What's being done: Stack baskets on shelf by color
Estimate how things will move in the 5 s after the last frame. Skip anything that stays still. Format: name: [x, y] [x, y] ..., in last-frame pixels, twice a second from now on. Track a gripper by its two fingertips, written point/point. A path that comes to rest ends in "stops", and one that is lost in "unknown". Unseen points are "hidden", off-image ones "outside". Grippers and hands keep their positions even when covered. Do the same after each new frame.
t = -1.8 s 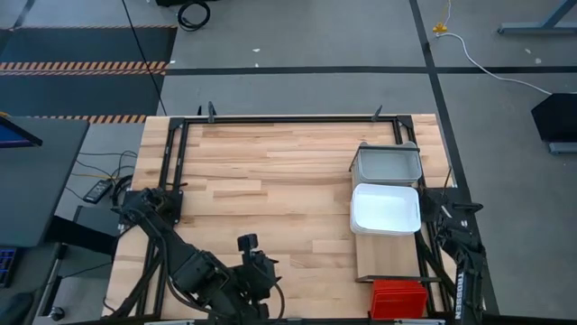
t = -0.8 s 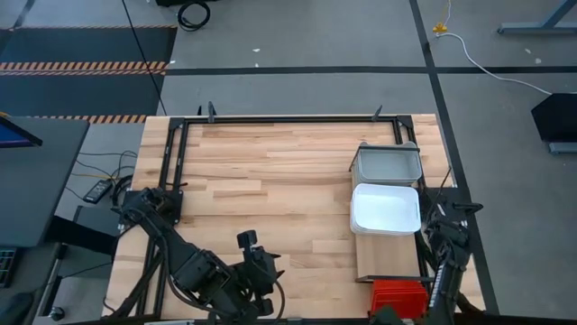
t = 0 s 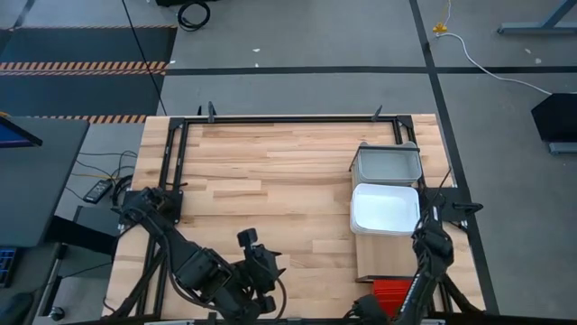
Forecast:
red basket: [398, 300] [398, 300] [398, 300] [399, 299] [399, 298] [398, 295] [388, 285] [363, 268] [338, 250] [329, 243] [344, 254]
robot's left gripper: [280, 254]/[284, 268] [280, 254]/[284, 268] [280, 256]/[283, 270] [280, 258]/[282, 273] [279, 260]/[281, 275] [279, 261]/[281, 276] [280, 260]/[282, 275] [282, 258]/[283, 272] [269, 250]/[271, 265] [250, 253]/[253, 268] [253, 238]/[256, 253]
robot's right gripper: [365, 323]/[372, 320] [371, 323]/[378, 320] [376, 315]/[382, 313] [370, 309]/[376, 308] [368, 298]/[374, 296] [371, 297]/[373, 297] [369, 314]/[369, 314] outside [298, 318]/[298, 317] [312, 255]/[312, 254] [325, 266]/[326, 266]

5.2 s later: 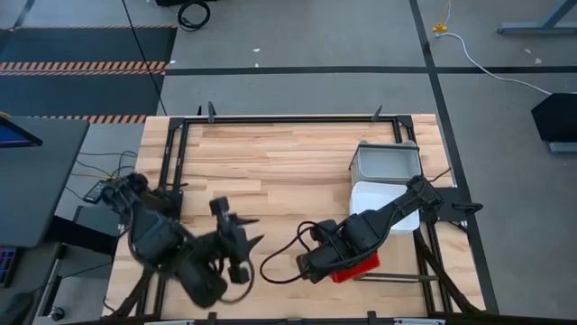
red basket: [350, 258] [359, 262] [369, 267] [378, 270] [387, 274] [393, 275] stops
white basket: [384, 208] [385, 211] [387, 215] [387, 220] [387, 225] stops
grey basket: [389, 164] [388, 167] [387, 171] [386, 174] [385, 178] stops
wooden shelf with metal frame: [387, 214] [388, 218] [389, 222] [389, 225] [389, 230] stops
robot's left gripper: [258, 221]/[262, 236] [256, 207]/[255, 223] [230, 203]/[229, 212] [233, 207]/[233, 211] [233, 216]/[233, 217] [232, 216]/[232, 217] [231, 216]/[231, 216] [230, 217]/[230, 217] [229, 206]/[229, 207] [237, 188]/[237, 188] [270, 178]/[270, 178]
robot's right gripper: [326, 266]/[326, 266] [341, 276]/[342, 276] [344, 274]/[345, 274] [350, 279]/[351, 279] [358, 283]/[358, 283] [365, 285]/[368, 285] [372, 283]/[381, 281] [367, 280]/[380, 278] [330, 282]/[345, 274] [326, 199]/[331, 186] [343, 155]/[343, 154]

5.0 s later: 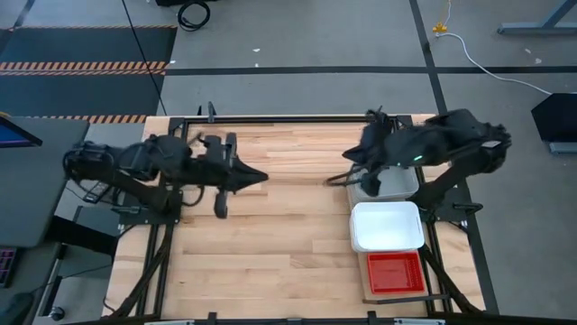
robot's left gripper: [270, 178]/[270, 178] [244, 170]/[244, 170] [245, 174]/[245, 174] [238, 177]/[238, 177] [228, 178]/[228, 179] stops
robot's right gripper: [343, 155]/[343, 154] [330, 177]/[330, 177] [329, 186]/[329, 186] [338, 183]/[338, 183] [352, 178]/[352, 178] stops

